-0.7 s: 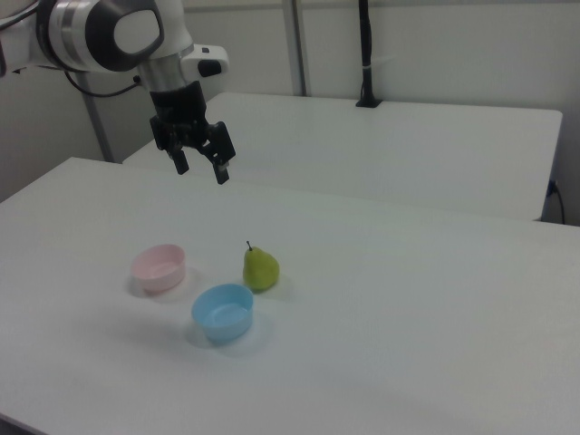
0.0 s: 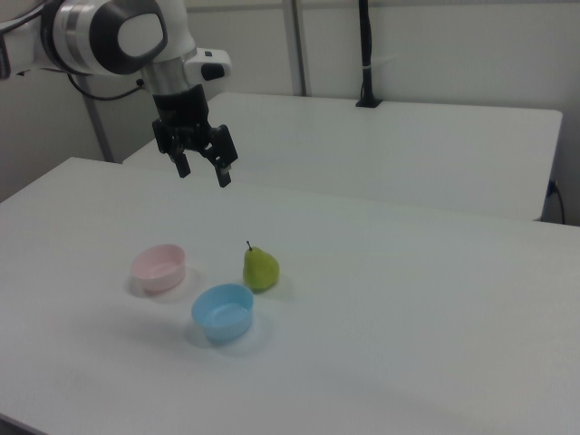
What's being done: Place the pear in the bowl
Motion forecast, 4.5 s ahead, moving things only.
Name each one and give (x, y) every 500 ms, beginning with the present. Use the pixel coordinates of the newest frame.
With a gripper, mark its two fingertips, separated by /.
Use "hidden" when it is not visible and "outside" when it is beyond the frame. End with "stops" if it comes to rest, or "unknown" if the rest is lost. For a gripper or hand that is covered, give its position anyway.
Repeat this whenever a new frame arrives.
green pear: (260, 269) (260, 269) (260, 269) (259, 269) (256, 268) (214, 253) (167, 237) (162, 244) (161, 253) (160, 261)
gripper: (225, 183)/(189, 175) (251, 201)/(213, 196) (265, 240)/(228, 235) (269, 264)/(234, 259) (270, 269)/(243, 266) (233, 237)/(206, 236) (180, 235)/(155, 234) (166, 248)/(141, 247) (172, 251)/(141, 250) (187, 220)/(155, 218)

